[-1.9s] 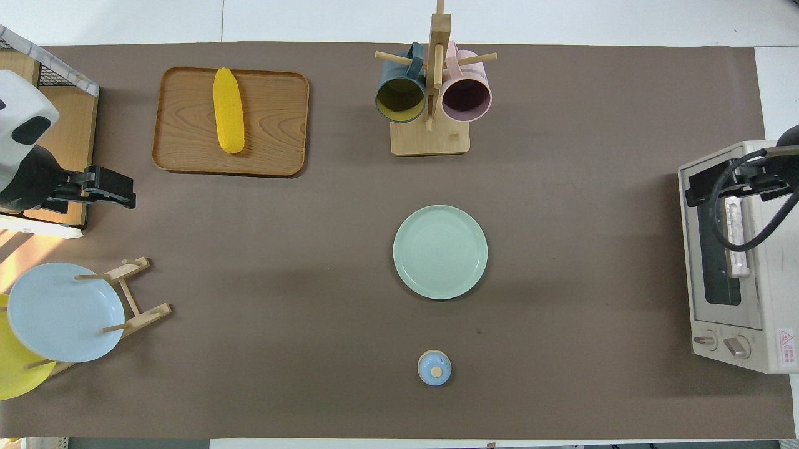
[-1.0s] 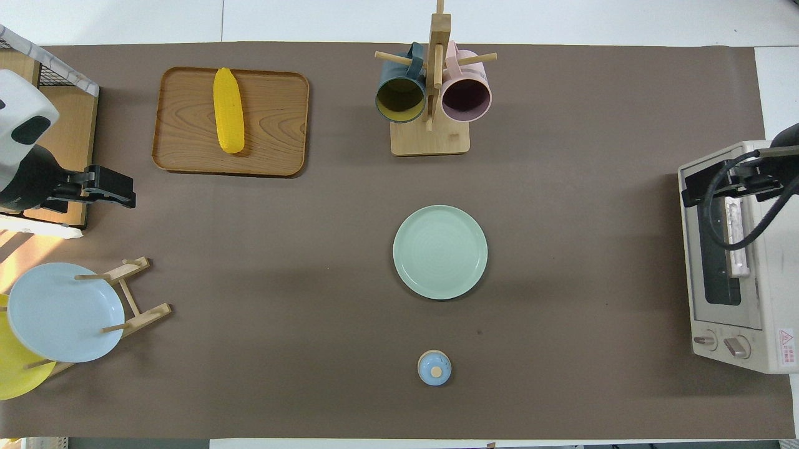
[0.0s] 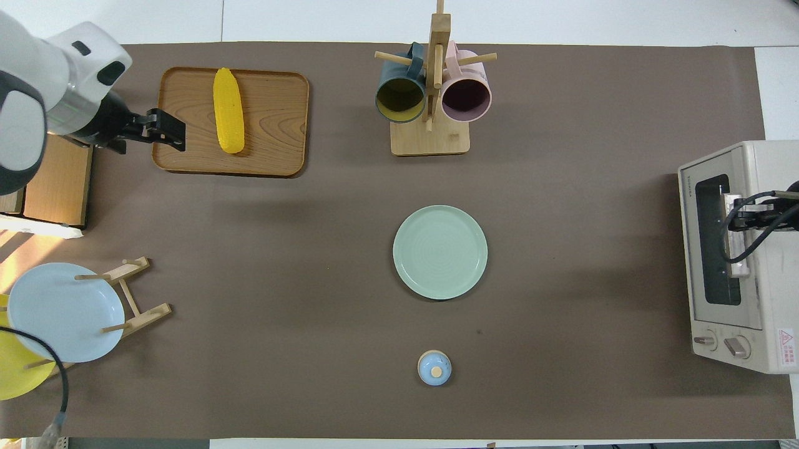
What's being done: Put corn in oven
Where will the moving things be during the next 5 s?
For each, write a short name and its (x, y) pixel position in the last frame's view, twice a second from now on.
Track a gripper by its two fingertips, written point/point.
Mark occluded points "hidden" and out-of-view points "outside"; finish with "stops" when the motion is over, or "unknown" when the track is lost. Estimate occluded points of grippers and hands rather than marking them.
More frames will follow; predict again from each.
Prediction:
yellow corn cob: (228, 111) (228, 111) (228, 111) (231, 110) (230, 102) (260, 120) (346, 189) (406, 231) (436, 249) stops
oven door with glass window: (720, 237) (720, 237) (720, 237) (698, 238) (672, 241) (654, 244) stops
robot's left gripper: (198, 132)/(145, 135) (242, 115)/(198, 117) (253, 119)/(211, 121) (245, 118)/(221, 119) (243, 106)/(219, 109) (263, 113)/(235, 120) (368, 196)/(339, 202) (438, 248)/(412, 253) (452, 256)/(428, 260) (450, 244)/(411, 253) (371, 196)/(320, 211)
robot's right gripper: (738, 225)/(737, 225) (744, 230)/(744, 230) (741, 233)/(741, 233) (701, 234)/(700, 234) (629, 234)/(628, 234) (602, 237)/(601, 237) (589, 237)/(589, 237) (587, 217)/(587, 217) (618, 209)/(586, 206) (629, 205)/(580, 203) (592, 207)/(541, 208)

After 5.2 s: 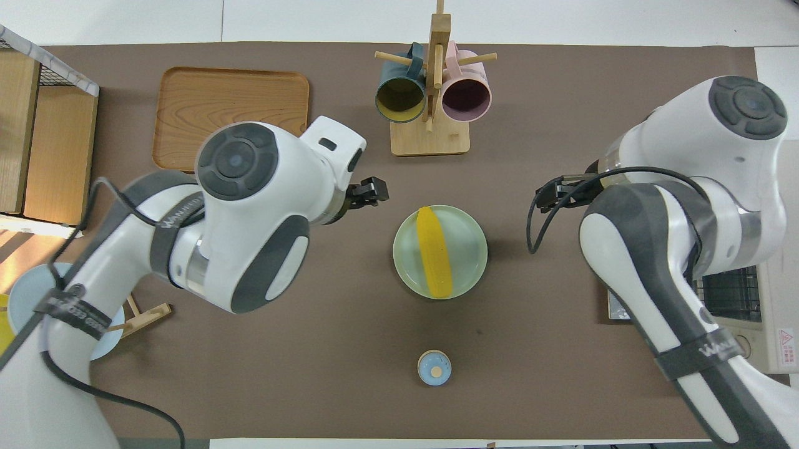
yellow corn cob: (434, 252) hidden (440, 252) (454, 245) (498, 218) (590, 209) (660, 207) hidden hidden (729, 243) (729, 243)
light green plate: (439, 252) (439, 252) (440, 252) (449, 249) (491, 225) (586, 212) (654, 207) hidden hidden (737, 239) (737, 239)
robot's left gripper: (307, 172)/(255, 186) (177, 173)/(120, 181) (152, 190)/(91, 195) (153, 189)/(92, 194) (126, 186)/(62, 190) (123, 188)/(58, 190) stops
robot's right gripper: (533, 219)/(481, 219) (417, 245)/(370, 250) (411, 246)/(384, 249) (409, 254)/(406, 254) (452, 229)/(451, 229) (588, 201)/(586, 201) (682, 222)/(680, 222) (680, 234)/(676, 234) (677, 227)/(647, 227) (601, 227)/(600, 227) (592, 240)/(592, 240)

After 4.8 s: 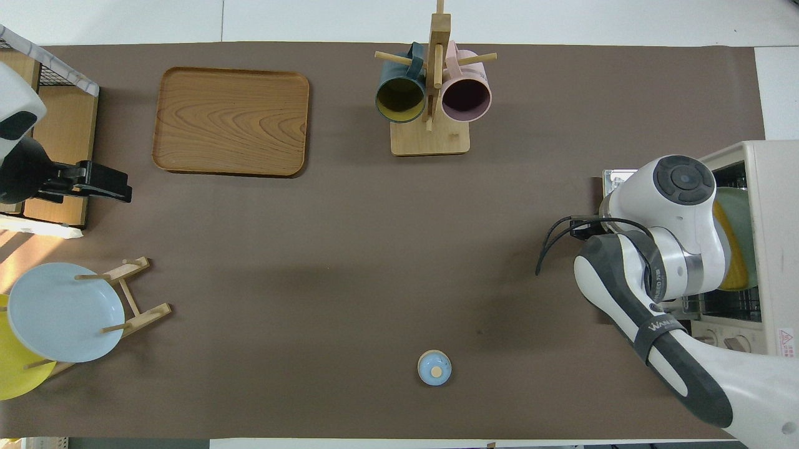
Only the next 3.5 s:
oven door with glass window: (648, 244) (650, 244) (677, 240) (720, 237) stops
robot's right gripper: (592, 239)/(591, 239) (607, 238)/(607, 238) (663, 227)/(662, 227) (747, 212)/(731, 216) (752, 193)/(689, 206) (757, 204)/(690, 213) stops

